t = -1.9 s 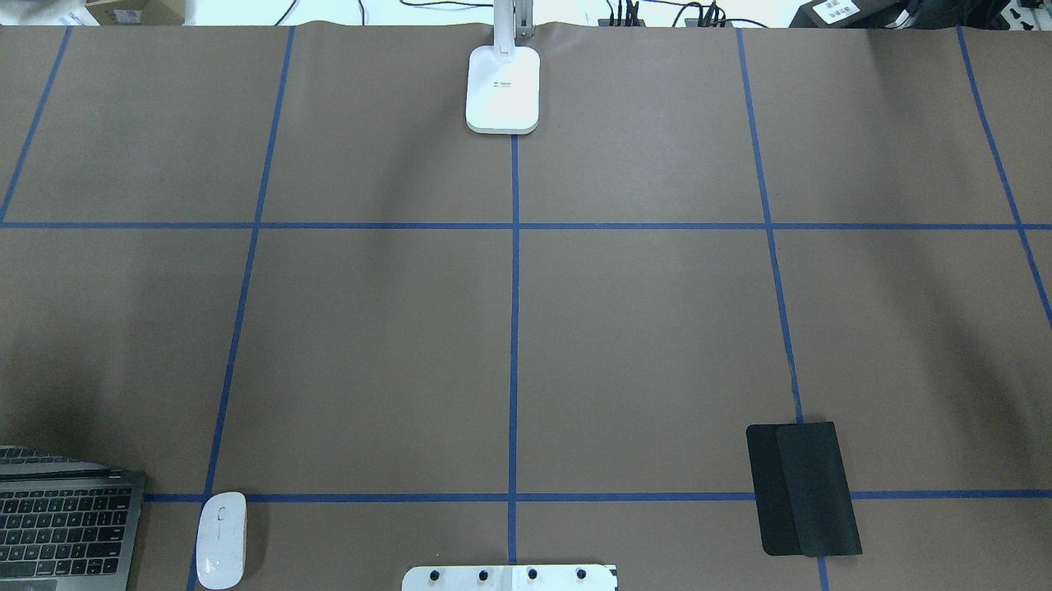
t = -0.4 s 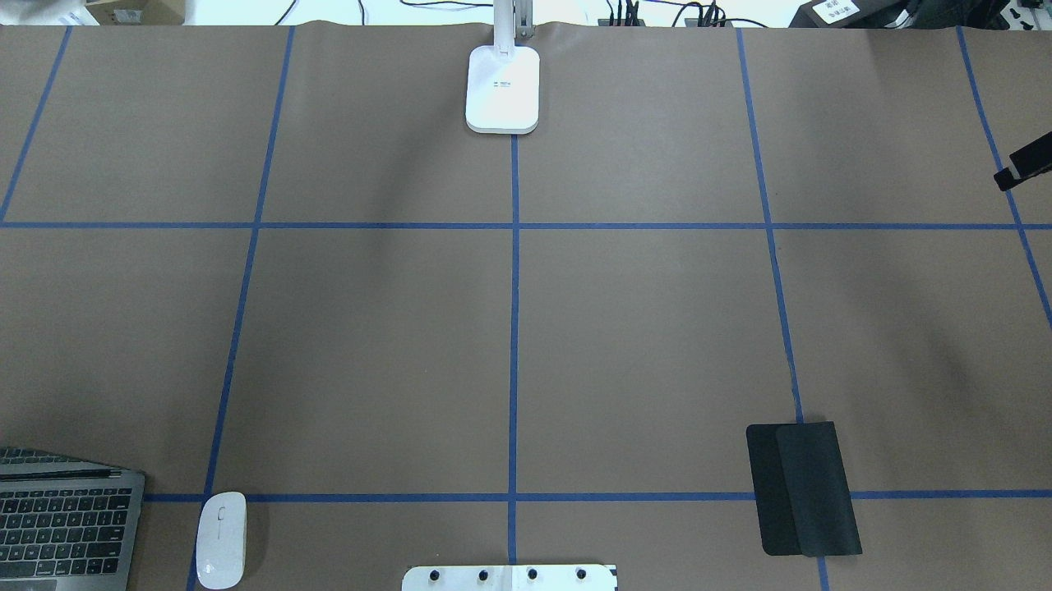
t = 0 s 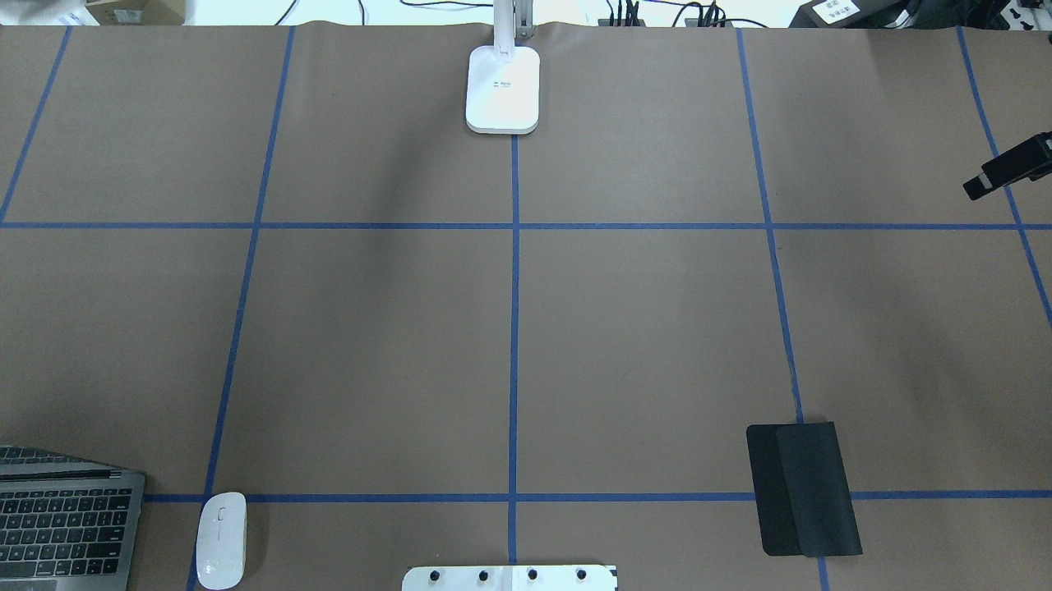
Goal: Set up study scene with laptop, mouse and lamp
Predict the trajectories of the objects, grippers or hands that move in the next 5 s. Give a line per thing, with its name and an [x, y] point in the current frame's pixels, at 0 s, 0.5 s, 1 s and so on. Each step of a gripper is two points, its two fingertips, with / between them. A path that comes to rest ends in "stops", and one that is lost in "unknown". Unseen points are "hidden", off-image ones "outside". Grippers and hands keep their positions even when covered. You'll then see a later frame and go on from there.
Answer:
robot's left gripper: outside outside/[9, 384] [45, 348]/[43, 417] [68, 373]/[62, 445] [52, 385]/[46, 458] [33, 401]/[26, 475] [24, 413]/[14, 488] [11, 411]/outside [4, 412]/outside [12, 425]/outside [12, 430]/[6, 451]
robot's right gripper: [971, 192]/[1027, 174] [956, 201]/[1010, 181] [953, 204]/[1006, 184] [951, 205]/[1004, 185] [948, 207]/[1001, 186] [945, 209]/[998, 188] stops

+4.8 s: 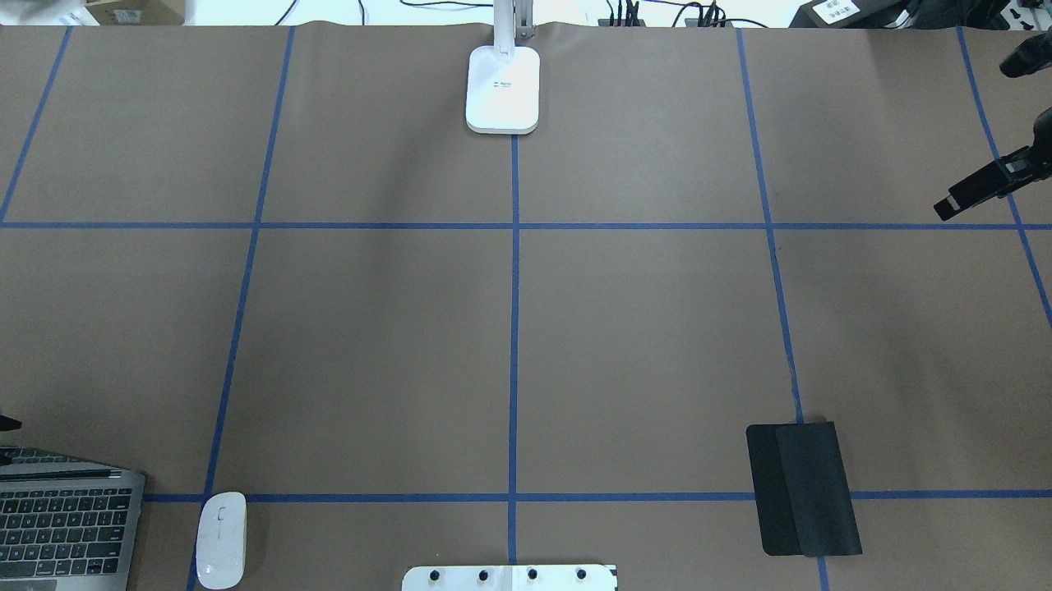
open grey laptop: [59, 522] [61, 516] [64, 507] [69, 480] [88, 413] [120, 312] [163, 252] [212, 246] [260, 262] [309, 278] [324, 277]
robot's left gripper: [13, 426]/[1, 467] [13, 428]/[9, 442] [14, 425]/[13, 429] [17, 389]/[16, 394] [46, 322]/[45, 326] [95, 208]/[94, 212] [151, 135]/[150, 139] [252, 155]/[252, 159] [328, 176]/[328, 180] [346, 176]/[346, 180] [354, 174]/[354, 178]

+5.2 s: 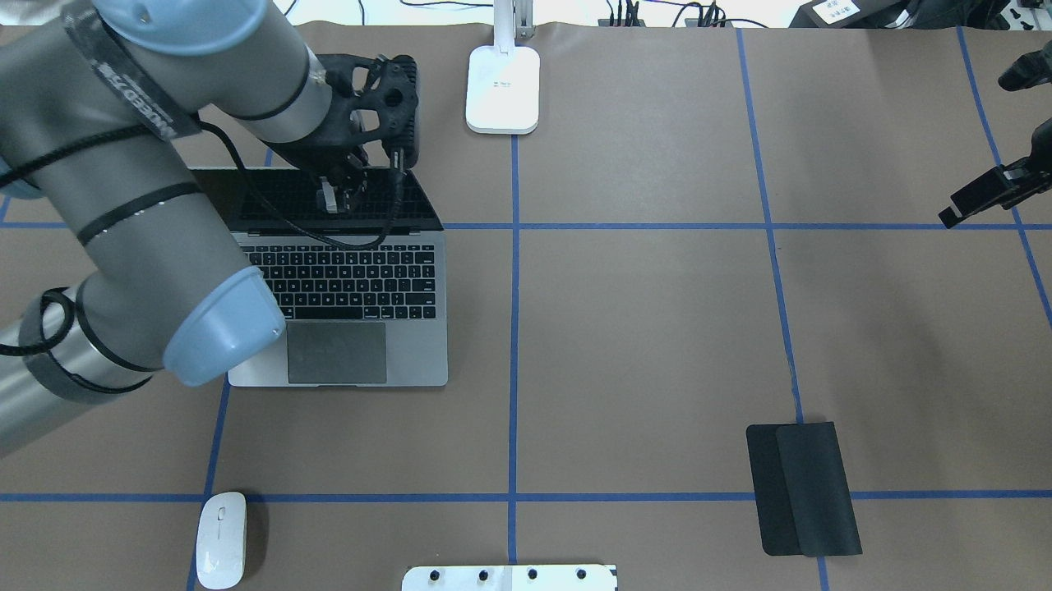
open grey laptop: [325, 274] [341, 266] [353, 257] [360, 244] [360, 233] stops
robot's left gripper: [369, 180]/[368, 184] [390, 176]/[390, 180] [389, 158]/[389, 161] [398, 144]/[398, 147] [395, 134]/[395, 138] [399, 135]/[399, 138] [406, 146]/[406, 150] [411, 126]/[414, 166] [386, 117]/[392, 180] [292, 151]/[316, 220] [178, 205]/[212, 267]
robot's right gripper: [946, 221]/[1000, 203] [945, 220]/[999, 202] [945, 219]/[999, 202] [945, 220]/[999, 202] [945, 220]/[999, 202] [946, 220]/[999, 203] [947, 221]/[1000, 203] [947, 221]/[1000, 203] [946, 220]/[1000, 204] [936, 245]/[994, 235] [842, 353]/[901, 339]

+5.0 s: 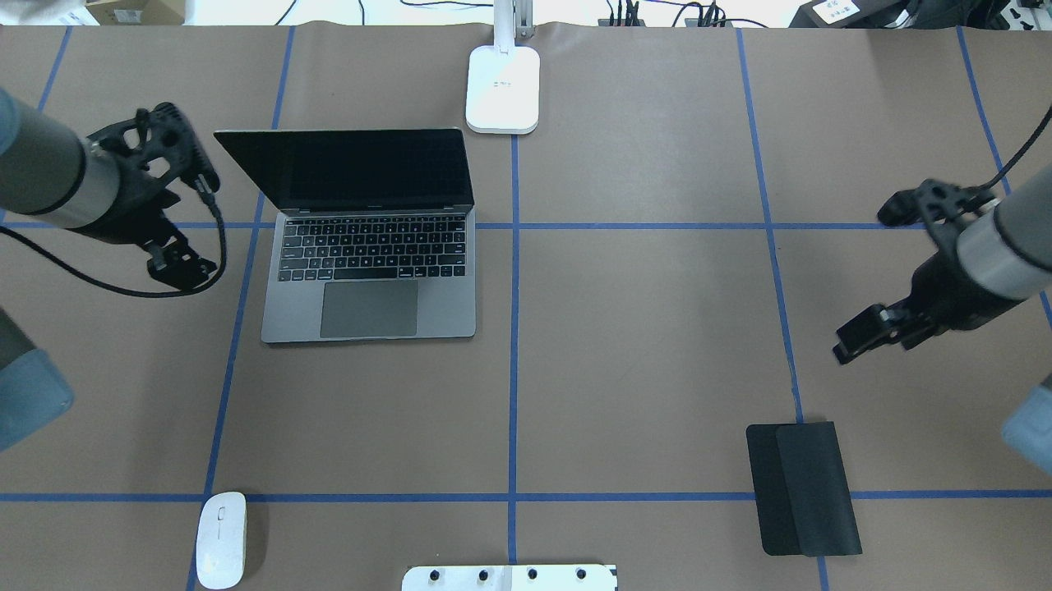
robot's left gripper: [173, 207]/[206, 270] [118, 249]/[152, 307] [95, 251]/[127, 310] [92, 250]/[124, 309] stops
robot's right gripper: [836, 358]/[896, 344] [781, 427]/[842, 415] [825, 460]/[882, 448] [837, 473]/[886, 464] [828, 474]/[871, 466] [813, 469]/[855, 462] [809, 467]/[848, 461] [813, 467]/[845, 462] stops

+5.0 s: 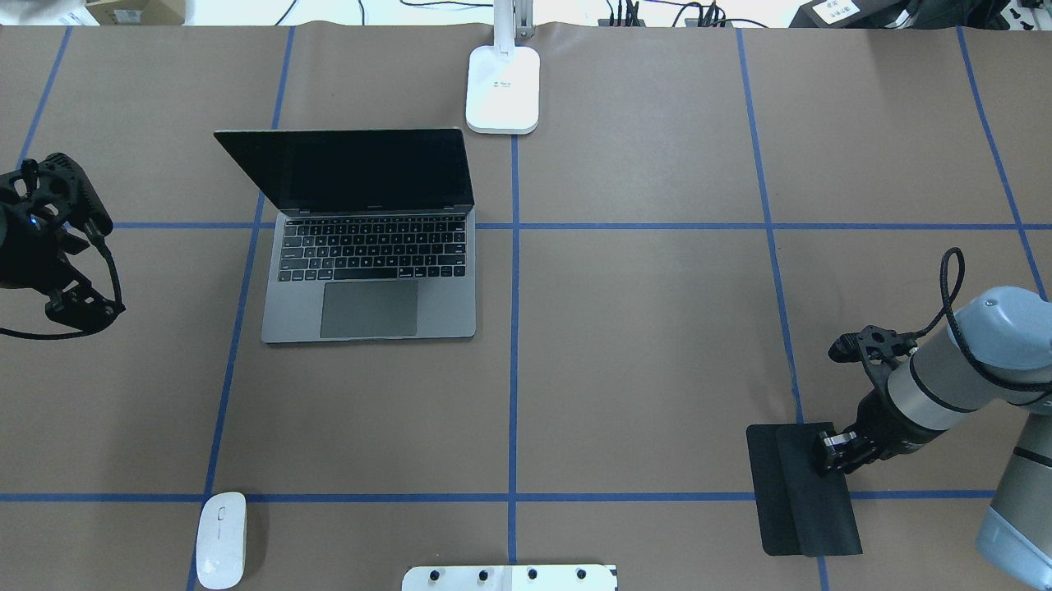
black mouse pad: [804, 489] [804, 489] [803, 489] [802, 489] [796, 454] [789, 413] [762, 335] [702, 284] [657, 251] [634, 245] [611, 245]
robot's right gripper: [818, 469]/[841, 465] [821, 468]/[845, 465] [823, 469]/[845, 466] [830, 467]/[837, 466] [825, 447]/[826, 446] [823, 395]/[824, 395] [774, 305]/[775, 305] [722, 246]/[724, 246] [654, 205]/[655, 205] [626, 195]/[627, 195] [619, 198]/[621, 198]

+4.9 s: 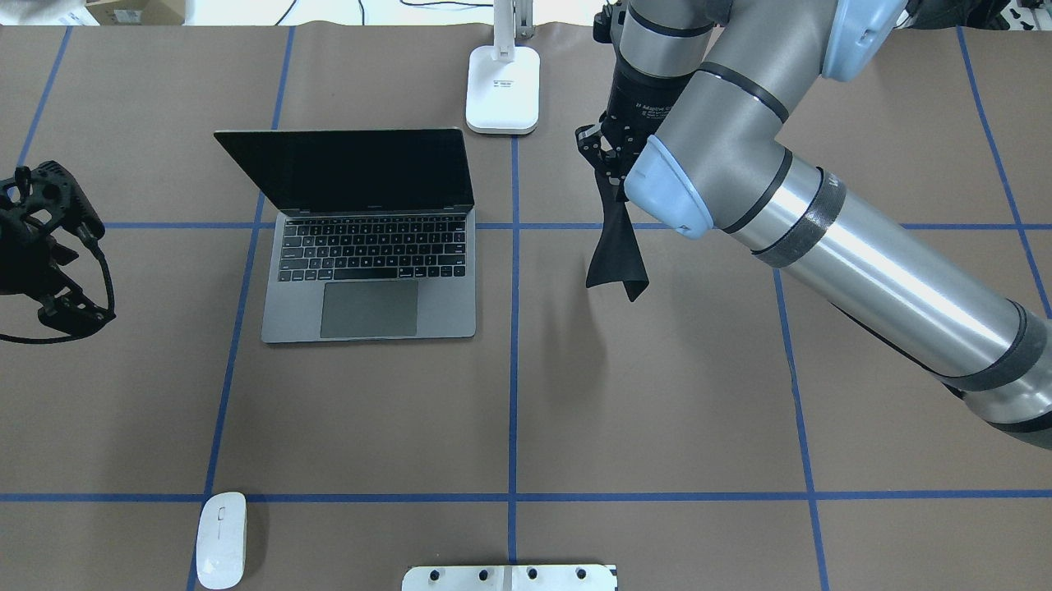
black mouse pad: [616, 241] [590, 257] [565, 271] stops
robot's left gripper: [73, 262]/[107, 318] [73, 262]/[107, 318] [70, 263]/[112, 314] [72, 282]/[121, 324] [94, 344]/[151, 368] [127, 429]/[190, 444] [147, 500]/[215, 506] [159, 516]/[229, 516] [191, 518]/[259, 518] [196, 526]/[261, 526] [189, 529]/[255, 529]
robot's right gripper: [620, 196]/[621, 196] [607, 201]/[631, 200] [587, 193]/[655, 191] [626, 207]/[696, 197] [633, 207]/[699, 195] [628, 215]/[692, 199] [629, 217]/[693, 200] [631, 217]/[695, 200] [631, 218]/[695, 200] stops

